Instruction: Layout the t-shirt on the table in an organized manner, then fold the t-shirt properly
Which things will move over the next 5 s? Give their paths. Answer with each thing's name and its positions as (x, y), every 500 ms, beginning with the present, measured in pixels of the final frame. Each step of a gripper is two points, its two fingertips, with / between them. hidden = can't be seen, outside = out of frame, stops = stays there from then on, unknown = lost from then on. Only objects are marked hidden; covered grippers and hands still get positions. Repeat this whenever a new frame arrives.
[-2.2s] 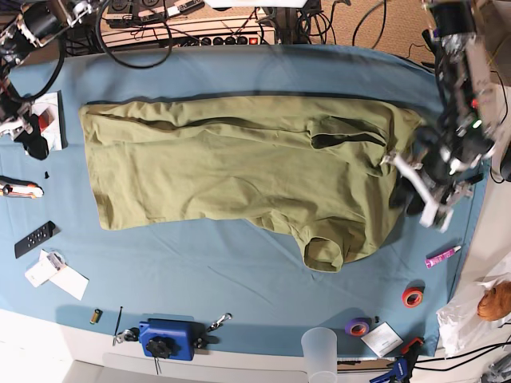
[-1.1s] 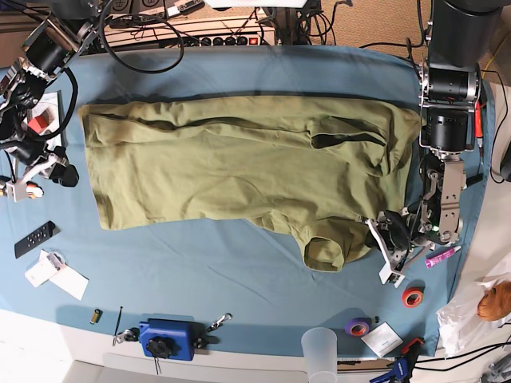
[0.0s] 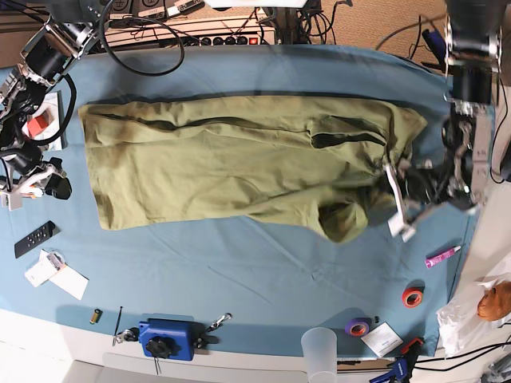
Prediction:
olive green t-shirt: (249, 160) (249, 161) (249, 161) (249, 161) (249, 161) (250, 162) (251, 162) (252, 166) (251, 168) (255, 156) (260, 150)
robot's left gripper: (380, 193)/(379, 193) (397, 243)/(381, 236) (363, 254)/(347, 249) (355, 253)/(339, 247) (356, 253)/(339, 247) (360, 243)/(344, 238) (355, 236)/(354, 235) (358, 261)/(357, 261) (371, 245)/(369, 245) (381, 210)/(380, 209) (374, 162)/(373, 161)
robot's right gripper: (73, 190)/(65, 188) (74, 189)/(66, 187) (78, 189)/(70, 187) (96, 226)/(87, 225) (110, 212)/(103, 210) (125, 213)/(117, 210) (124, 212)/(123, 211) (111, 229)/(110, 229) (101, 232)/(100, 232) (91, 188)/(90, 188) (98, 162)/(97, 162)

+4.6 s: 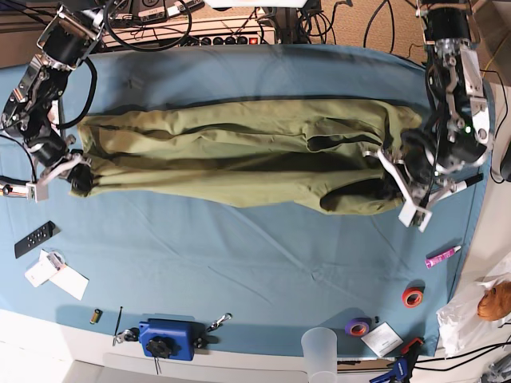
robot's left gripper: (382, 202)/(380, 201) (373, 152)/(371, 151) (361, 145)/(360, 145) (365, 149)/(364, 148) (368, 147)/(356, 142) (375, 181)/(362, 176) (328, 157)/(318, 153) stops
robot's right gripper: (93, 183)/(92, 183) (99, 156)/(98, 156) (97, 153)/(96, 152) (88, 161)/(87, 161) (102, 151)/(96, 150) (102, 150)/(96, 150) (74, 159)/(69, 157) (66, 145)/(57, 142) (71, 118)/(61, 114) (67, 106)/(57, 103) (35, 153)/(30, 151)

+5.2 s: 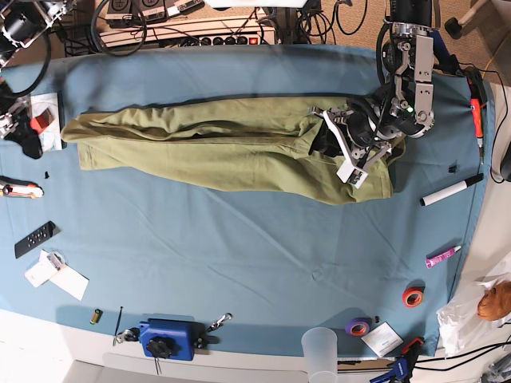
olive green t-shirt: (255, 146) (256, 146) (257, 146) (258, 146) (256, 147) (255, 146) (255, 146) (254, 146) (249, 146) (232, 156) (241, 156)
red cube: (39, 124) hidden hidden (42, 126) (49, 120) (54, 117) (54, 117) hidden (53, 117) (53, 119) hidden
white printed card: (42, 122) (42, 122) (44, 123) (46, 124) (48, 122) (50, 120) stops
robot's left gripper: (327, 155)/(317, 150) (327, 155)/(317, 150) (327, 155)/(317, 150) (325, 155)/(315, 151) (320, 160)/(310, 156) (320, 158)/(310, 153) (320, 158)/(310, 153) (320, 158)/(310, 153) (318, 159)/(307, 154) (300, 173)/(289, 165) (382, 174)/(369, 169)
robot's right gripper: (43, 152)/(42, 147) (97, 142)/(94, 137) (110, 139)/(107, 135) (112, 138)/(111, 138) (97, 159)/(95, 159) (90, 143)/(88, 144) (89, 138)/(78, 138) (105, 136)/(96, 135) (118, 138)/(116, 137) (77, 182)/(75, 182) (95, 203)/(92, 203)

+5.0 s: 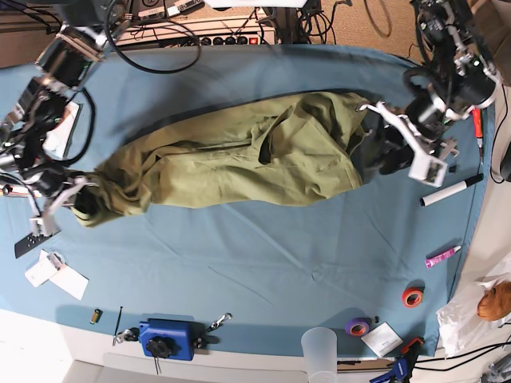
olive green t-shirt: (241, 156) (255, 154) (258, 153) (260, 153) stops
robot's left gripper: (382, 174)/(369, 169) (460, 165)/(448, 164) (486, 160)/(474, 160) (485, 160)/(473, 161) (482, 162)/(470, 162) (465, 168)/(453, 166) (384, 160)/(372, 155) (380, 158)/(368, 156) (359, 162)/(350, 162) (356, 149)/(348, 149) (360, 164)/(343, 161)
robot's right gripper: (95, 203)/(92, 203) (162, 181)/(159, 183) (194, 189)/(191, 191) (222, 167)/(218, 169) (257, 155)/(248, 165) (180, 202)/(180, 203) (175, 157)/(175, 157) (180, 146)/(180, 146) stops

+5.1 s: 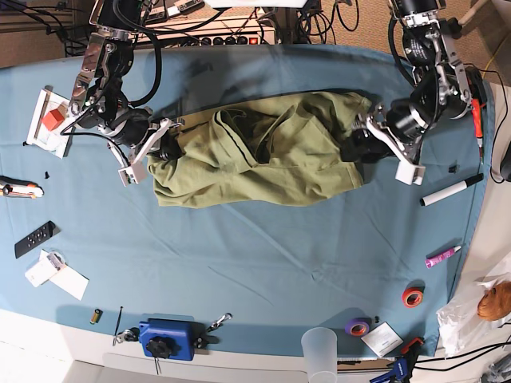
olive green t-shirt: (262, 152) (261, 151) (268, 152) (291, 160) (265, 162) (249, 165) (244, 166) (244, 166) (244, 166) (243, 166) (240, 169)
robot's left gripper: (366, 164)/(348, 163) (337, 150)/(319, 150) (350, 150)/(347, 150) (361, 165)/(358, 164) (277, 179)/(273, 177) (232, 179)/(228, 177) (212, 225)/(194, 213) (277, 206)/(260, 198) (251, 172)/(235, 162) (220, 161)/(205, 152) (211, 171)/(198, 161)
robot's right gripper: (181, 145)/(180, 145) (181, 145)/(180, 145) (184, 146)/(184, 146) (198, 170)/(190, 174) (193, 166)/(184, 169) (137, 169)/(129, 169) (136, 166)/(128, 166) (135, 169)/(127, 169) (135, 170)/(127, 170) (138, 175)/(130, 175) (138, 174)/(130, 174)

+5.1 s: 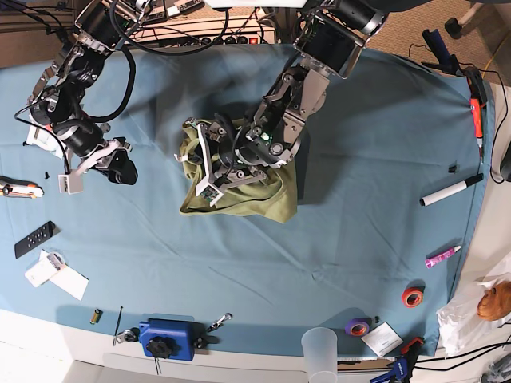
olive green t-shirt: (240, 169) (241, 168) (241, 168) (242, 168) (242, 168) (242, 168) (242, 168) (242, 168) (249, 167) (244, 180) (222, 207)
robot's left gripper: (210, 172)/(197, 162) (226, 228)/(209, 217) (280, 188)/(264, 178) (283, 181)/(266, 172) (284, 182)/(266, 173) (282, 184)/(265, 175) (282, 184)/(265, 175) (282, 184)/(265, 175) (282, 184)/(265, 175) (282, 184)/(265, 175) (288, 167)/(270, 158)
robot's right gripper: (138, 174)/(130, 174) (165, 177)/(158, 178) (234, 193)/(225, 199) (242, 193)/(235, 197) (165, 182)/(150, 190) (175, 168)/(168, 167) (173, 197)/(170, 194) (173, 197)/(170, 194) (213, 168)/(205, 170) (236, 160)/(224, 167) (218, 176)/(216, 178)

